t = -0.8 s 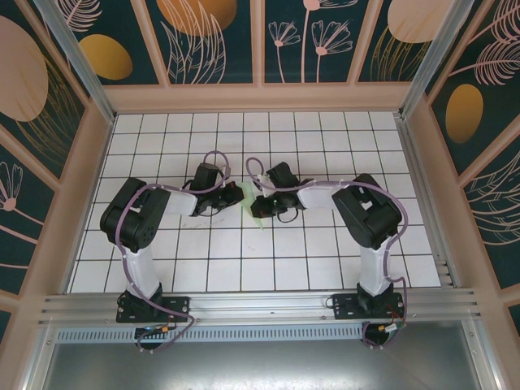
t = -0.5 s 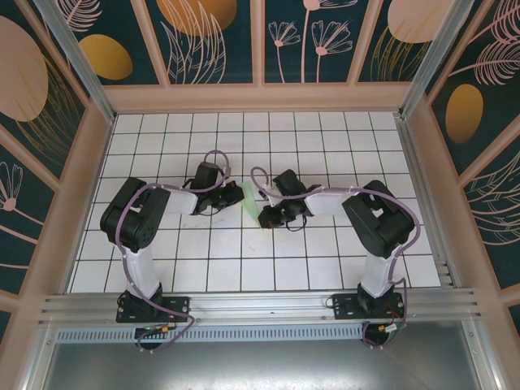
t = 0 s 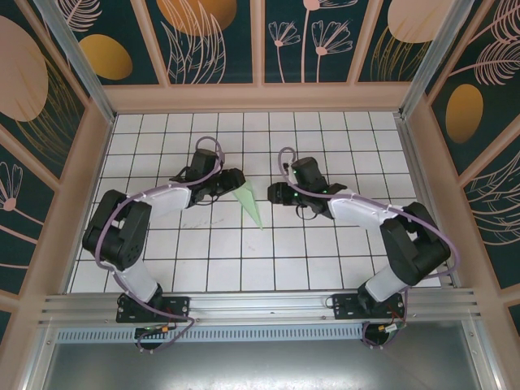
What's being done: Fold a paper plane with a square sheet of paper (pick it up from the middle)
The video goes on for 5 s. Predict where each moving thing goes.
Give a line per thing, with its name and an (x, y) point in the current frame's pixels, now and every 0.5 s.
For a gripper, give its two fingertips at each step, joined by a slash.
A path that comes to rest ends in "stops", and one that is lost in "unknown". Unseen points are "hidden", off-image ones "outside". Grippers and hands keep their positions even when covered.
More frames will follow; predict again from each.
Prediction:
green folded paper plane: (247, 199) (247, 199) (250, 193) (254, 184) (259, 175) (271, 192) (264, 198) stops
robot's left gripper: (233, 184)/(243, 179) (239, 193)/(255, 187) (229, 206)/(241, 201) (236, 203)/(238, 202) (250, 177)/(250, 177) (261, 189)/(261, 189) (255, 198)/(255, 197) stops
robot's right gripper: (270, 193)/(281, 193) (279, 186)/(295, 190) (279, 189)/(296, 193) (279, 189)/(295, 194) (289, 175)/(304, 182) (283, 179)/(295, 184) (266, 192)/(276, 194) (262, 201)/(274, 204) (258, 209)/(271, 212) stops

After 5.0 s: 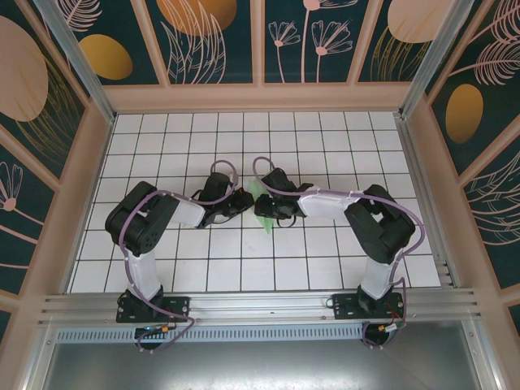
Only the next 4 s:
green folded paper plane: (262, 201) (268, 184) (272, 172) (275, 167) stops
robot's left gripper: (253, 201)/(254, 201) (232, 188)/(242, 182) (221, 191)/(235, 181) (217, 192)/(236, 179) (207, 178)/(228, 167) (152, 162)/(180, 150) (119, 197)/(146, 181) (130, 183)/(159, 175) (135, 180)/(164, 174)
robot's right gripper: (259, 210)/(270, 211) (266, 203)/(269, 203) (274, 175)/(278, 175) (273, 176)/(280, 176) (269, 157)/(287, 159) (338, 134)/(366, 148) (371, 178)/(398, 192) (357, 175)/(385, 182) (350, 177)/(378, 181)

